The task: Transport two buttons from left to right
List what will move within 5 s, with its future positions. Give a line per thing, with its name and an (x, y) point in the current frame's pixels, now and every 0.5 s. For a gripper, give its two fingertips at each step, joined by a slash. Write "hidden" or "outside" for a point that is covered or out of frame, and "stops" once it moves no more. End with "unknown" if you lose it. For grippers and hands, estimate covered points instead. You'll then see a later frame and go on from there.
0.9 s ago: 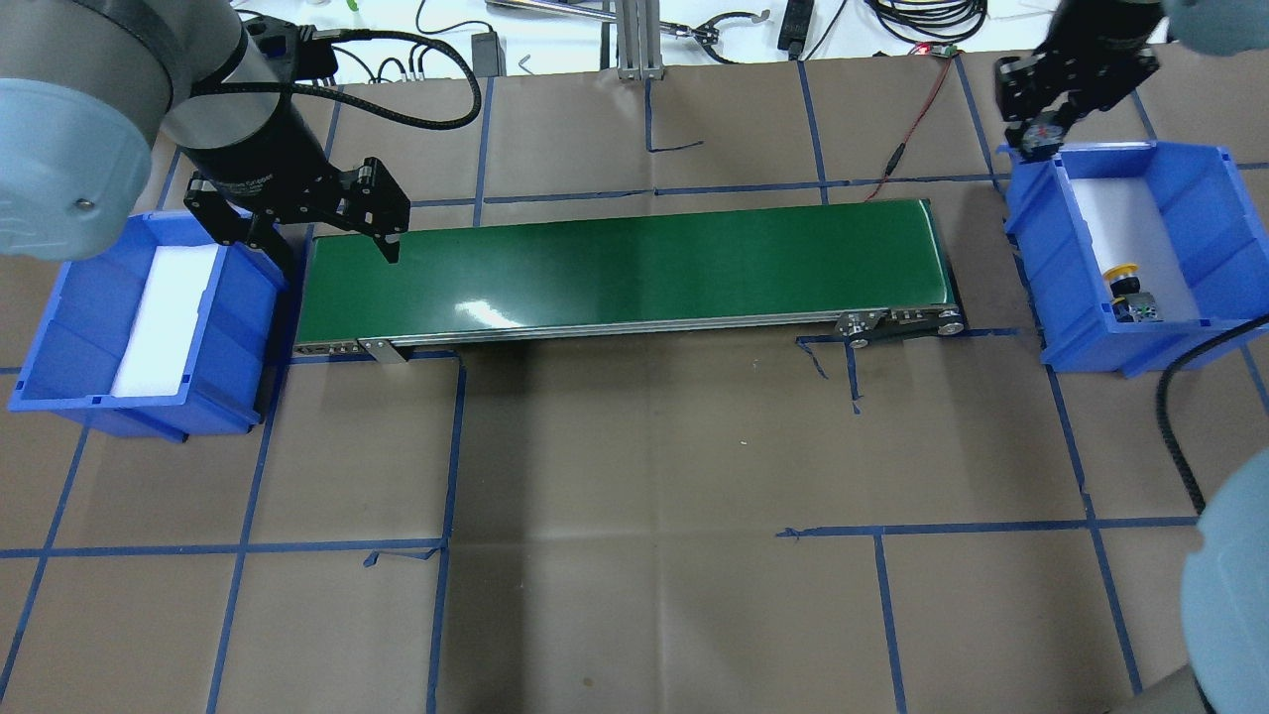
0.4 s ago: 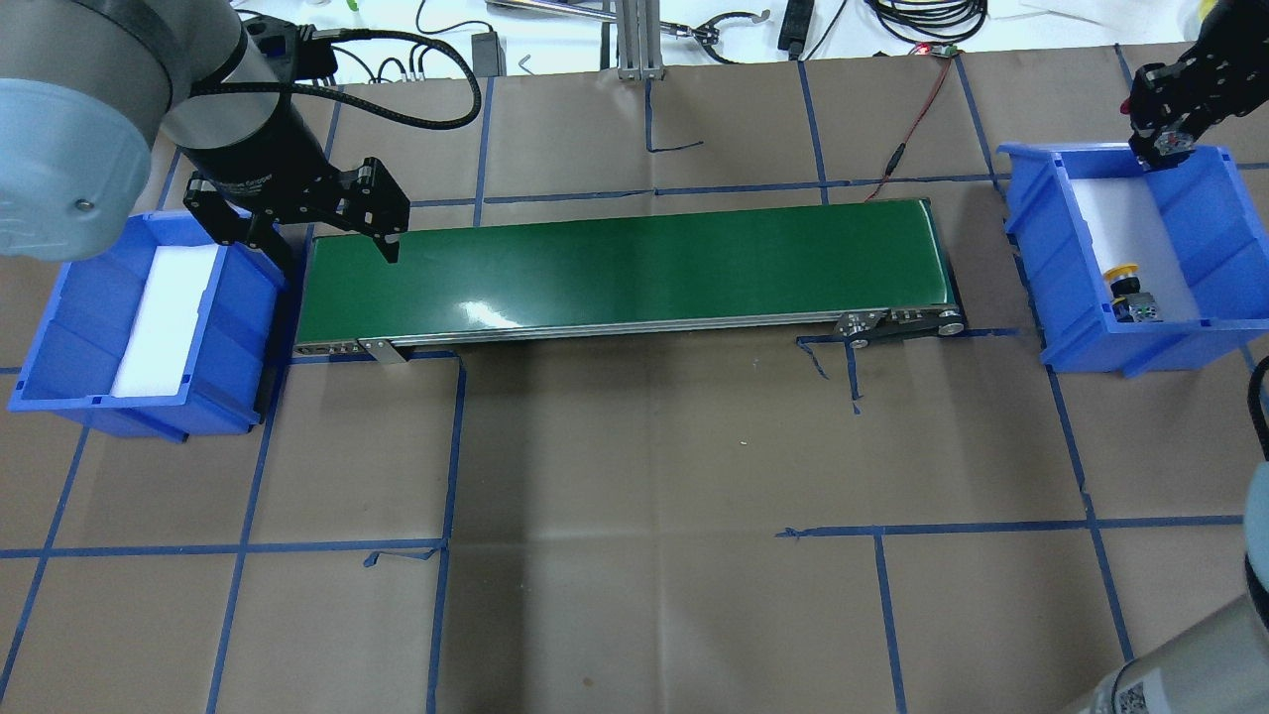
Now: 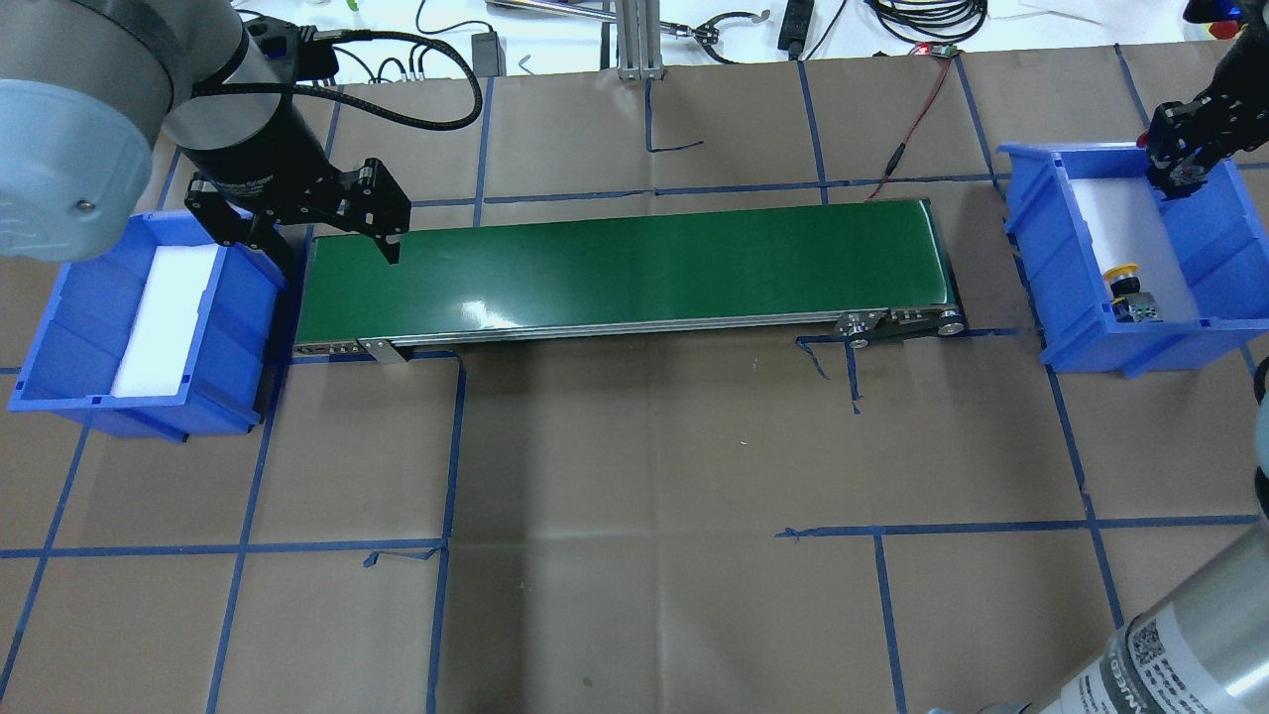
red-capped push button: (1168, 169) (1141, 194) (1113, 212) (1102, 216) stops
robot's right gripper: (1158, 176)/(1192, 173) (1137, 201)/(1168, 197) (1109, 221)/(1138, 218) (1087, 228)/(1115, 225) (1079, 216)/(1136, 209) (1103, 169)/(1176, 158) (1136, 127)/(1224, 115) (1029, 106)/(1136, 109) (921, 204)/(1034, 203) (889, 248)/(1002, 248) (872, 256)/(983, 254)

